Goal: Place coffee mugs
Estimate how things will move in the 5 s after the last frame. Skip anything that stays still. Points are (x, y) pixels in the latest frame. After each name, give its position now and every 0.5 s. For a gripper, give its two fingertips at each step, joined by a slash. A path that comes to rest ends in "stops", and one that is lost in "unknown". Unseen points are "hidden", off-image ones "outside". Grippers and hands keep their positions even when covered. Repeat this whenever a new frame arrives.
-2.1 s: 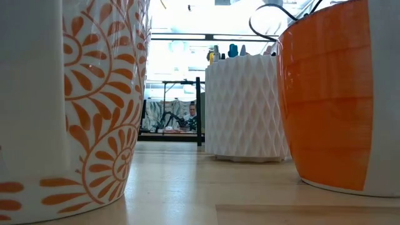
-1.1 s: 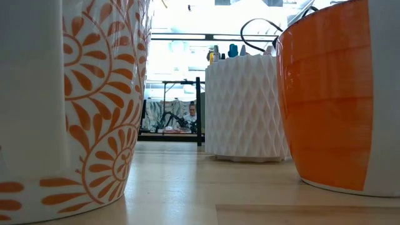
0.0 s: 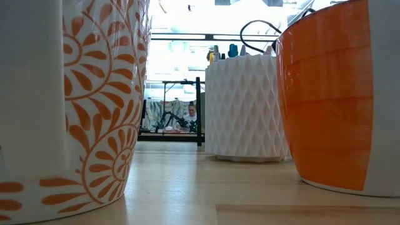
left gripper: outside outside outside outside outside outside (112, 41)/(144, 32) (100, 49)/(141, 44) (94, 31)/(134, 26) outside (91, 34)/(134, 28)

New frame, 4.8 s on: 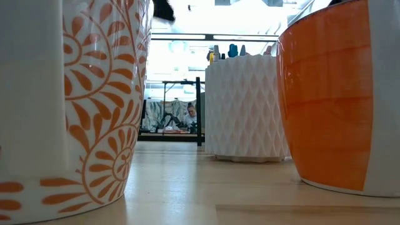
white mug with orange floral pattern: (62, 102) (62, 102) (62, 102) (60, 101) (58, 96) (57, 90) (104, 81) (156, 73) hidden hidden hidden
left gripper: (91, 34)/(134, 28) outside outside outside outside (97, 47)/(103, 41) (123, 51)/(128, 47) (160, 57)/(163, 56) (188, 66)/(192, 64) (217, 74)/(220, 73) (237, 81)/(241, 80)

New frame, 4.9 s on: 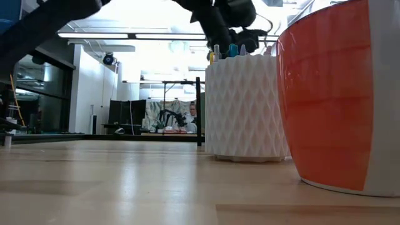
left gripper: (238, 80)/(241, 79) (237, 83)/(241, 82) (236, 86)/(240, 85) (234, 88)/(245, 86) (229, 75)/(243, 73) outside outside outside outside outside (87, 46)/(92, 44)

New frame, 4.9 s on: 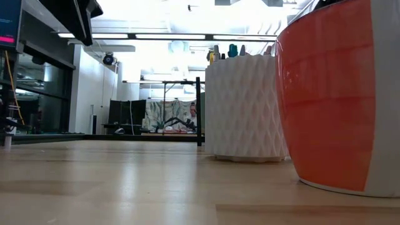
orange and white two-tone mug: (351, 97) (360, 94) (362, 83) (337, 42) (308, 16) (285, 56) hidden hidden hidden hidden hidden
left gripper: (86, 46)/(92, 44) (88, 46)/(94, 44) (90, 46)/(95, 44) (92, 46)/(97, 44) (93, 48)/(99, 46) (95, 56)/(100, 54) (98, 60)/(103, 58) (99, 60)/(104, 58) (106, 64)/(111, 62) stops
right gripper: (352, 50)/(365, 43) (358, 46)/(367, 40) (362, 43)/(369, 39) outside outside (286, 47)/(290, 48) (273, 81)/(277, 81) (274, 93)/(278, 94) (276, 98)/(280, 99) (276, 99)/(280, 99) (273, 99)/(280, 100)

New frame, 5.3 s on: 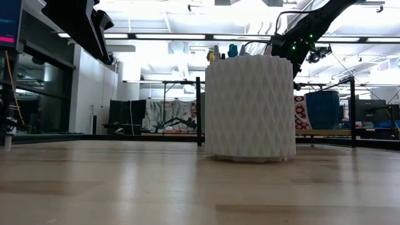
right gripper: (270, 99)/(280, 100) (269, 97)/(280, 99) (271, 83)/(284, 84) (292, 66)/(302, 68) (348, 22)/(357, 32) outside outside outside outside outside outside

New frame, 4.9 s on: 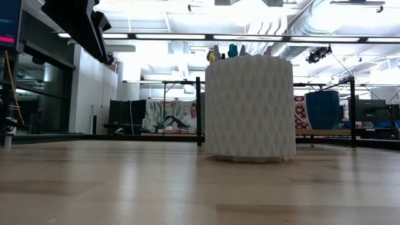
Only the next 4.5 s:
black mug: hidden (388, 64) (334, 58) (304, 74) (294, 93) (293, 101) (292, 108) stops
right gripper: outside outside (339, 43)/(343, 43) (304, 63)/(308, 63) (292, 82)/(296, 83) (292, 91)/(296, 92) (292, 98)/(296, 99) (291, 99)/(296, 99) (289, 98)/(298, 99) (287, 91)/(297, 92)

